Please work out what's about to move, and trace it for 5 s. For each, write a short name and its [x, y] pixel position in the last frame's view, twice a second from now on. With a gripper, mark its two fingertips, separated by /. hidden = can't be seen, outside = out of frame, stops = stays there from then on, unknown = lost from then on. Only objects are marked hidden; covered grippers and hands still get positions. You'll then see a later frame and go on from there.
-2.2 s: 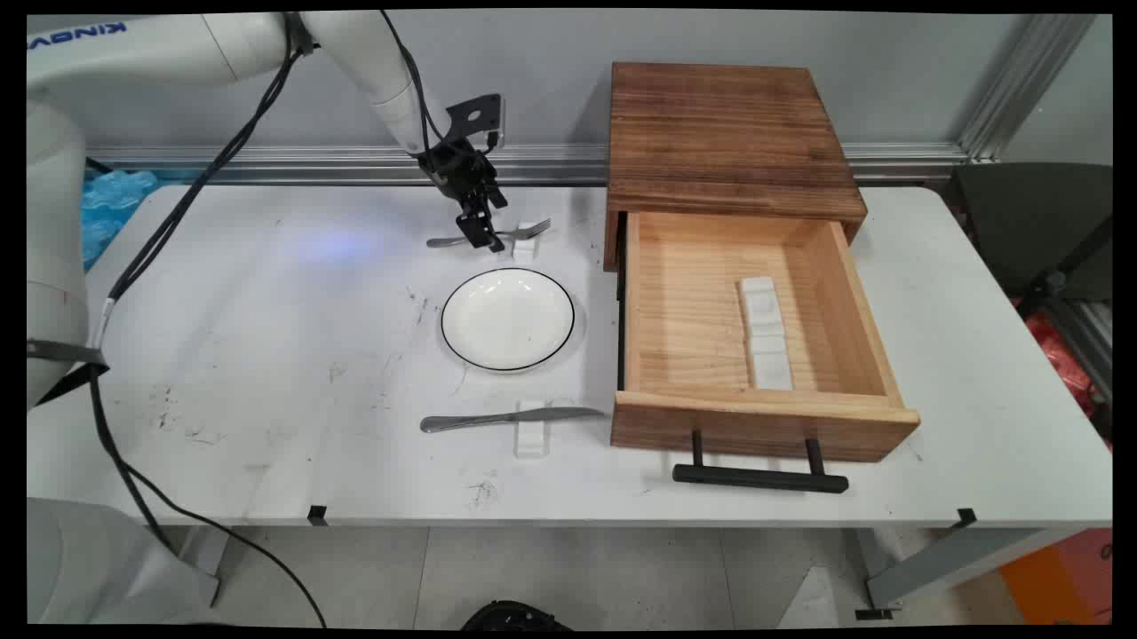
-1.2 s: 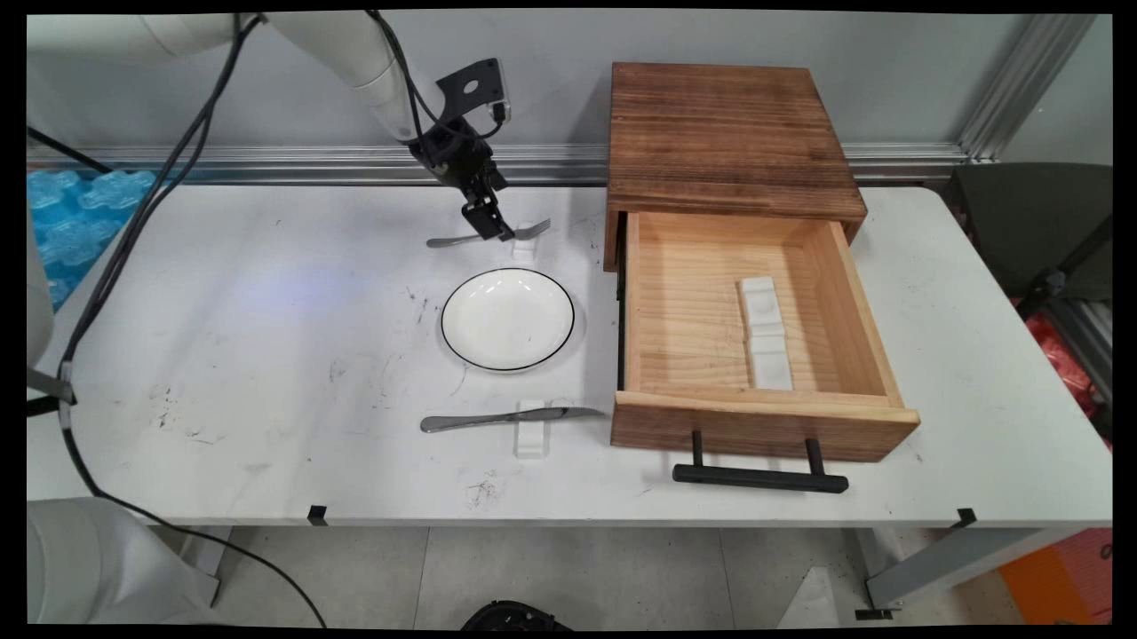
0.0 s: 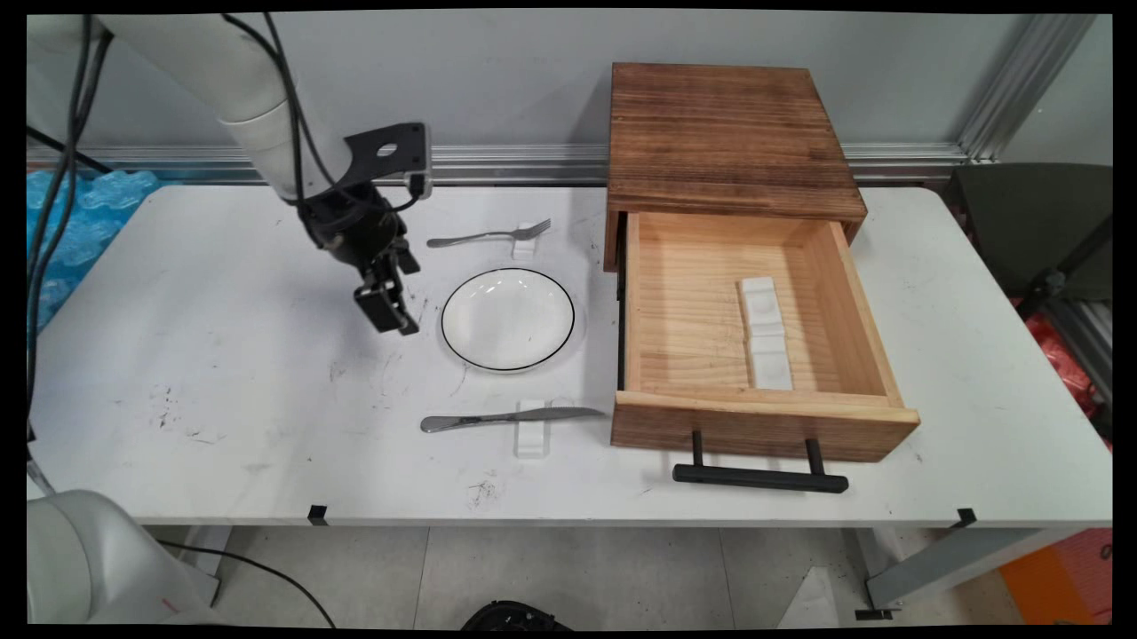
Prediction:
black robot gripper: [410, 332]/[414, 270] [419, 359]/[422, 294] [427, 385]/[431, 318] [437, 411]/[440, 342] [458, 430]/[466, 358] [469, 438]/[477, 366] [477, 443]/[483, 370] [484, 446]/[490, 373] [489, 445]/[494, 377] [492, 441]/[496, 386] [495, 436]/[497, 395]

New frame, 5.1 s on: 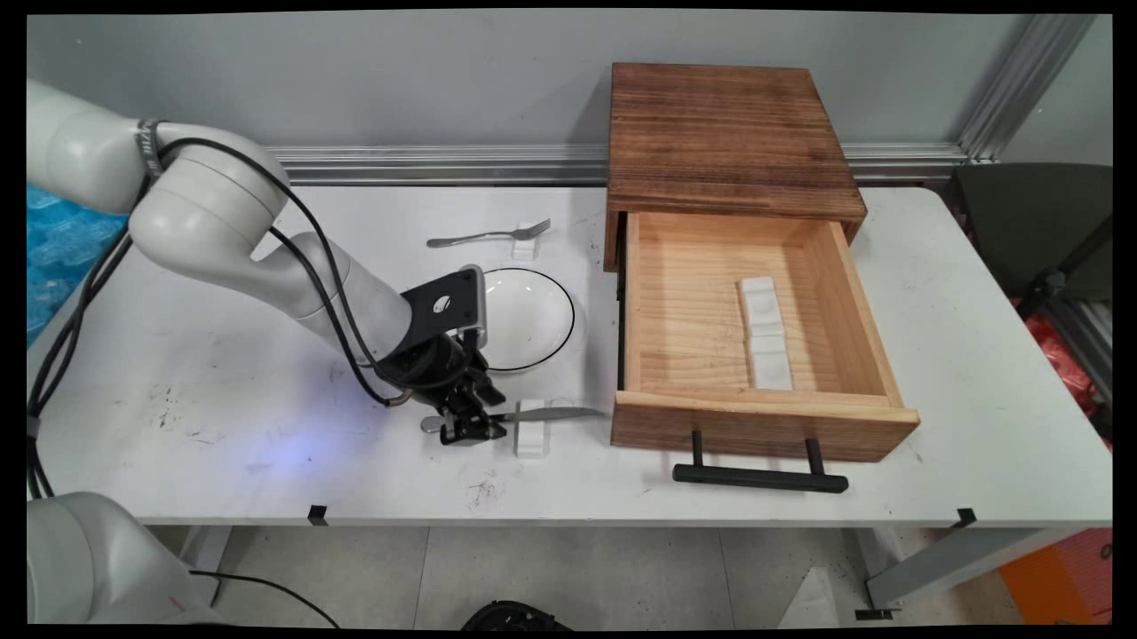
silver table knife: [513, 417] [513, 419] [502, 405] [488, 387] [499, 364] [547, 333] [595, 302] [648, 293] [703, 299] [758, 305] [764, 322]
black robot gripper: [496, 435]/[497, 398] [496, 429]/[496, 412] [484, 414]/[485, 401] [470, 396]/[472, 383] [481, 373]/[482, 361] [528, 343]/[529, 330] [576, 312]/[575, 300] [628, 304]/[626, 292] [683, 310]/[681, 298] [737, 316]/[735, 305] [744, 332]/[742, 322]

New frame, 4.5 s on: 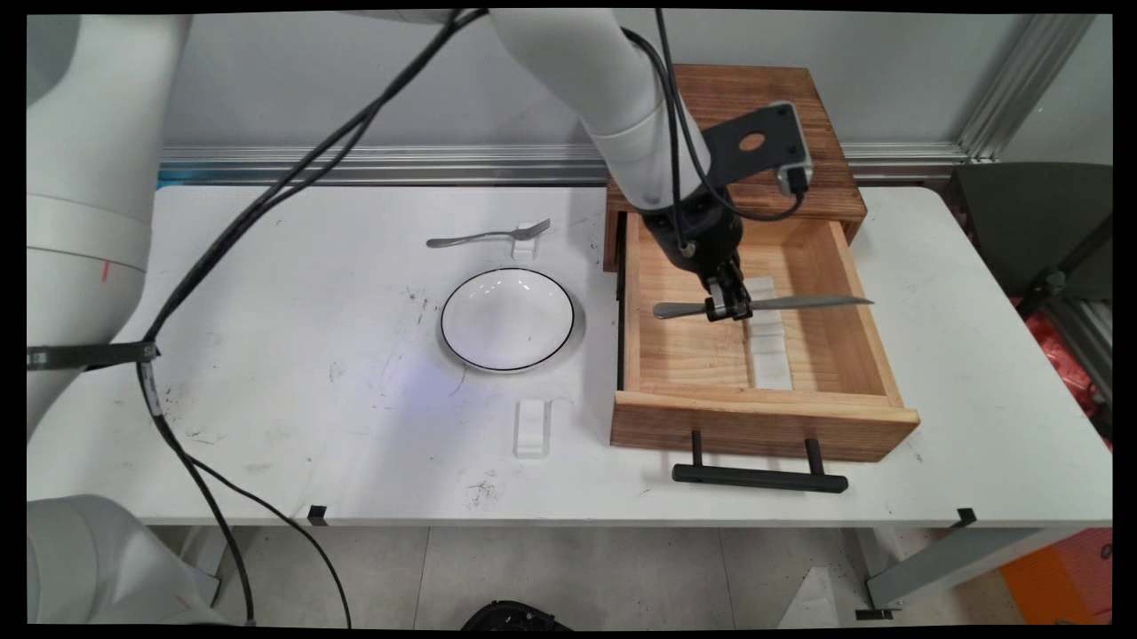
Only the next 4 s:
silver table knife: [762, 305] [764, 323] [765, 334] [759, 341] [753, 353] [749, 361] [746, 366] stops
black robot gripper: [741, 316]/[739, 305] [744, 334]/[742, 323] [745, 345]/[743, 334] [738, 352]/[736, 341] [733, 362]/[731, 351] [730, 372]/[728, 361] [729, 377]/[727, 365] [731, 382]/[728, 362] [734, 387]/[728, 359]

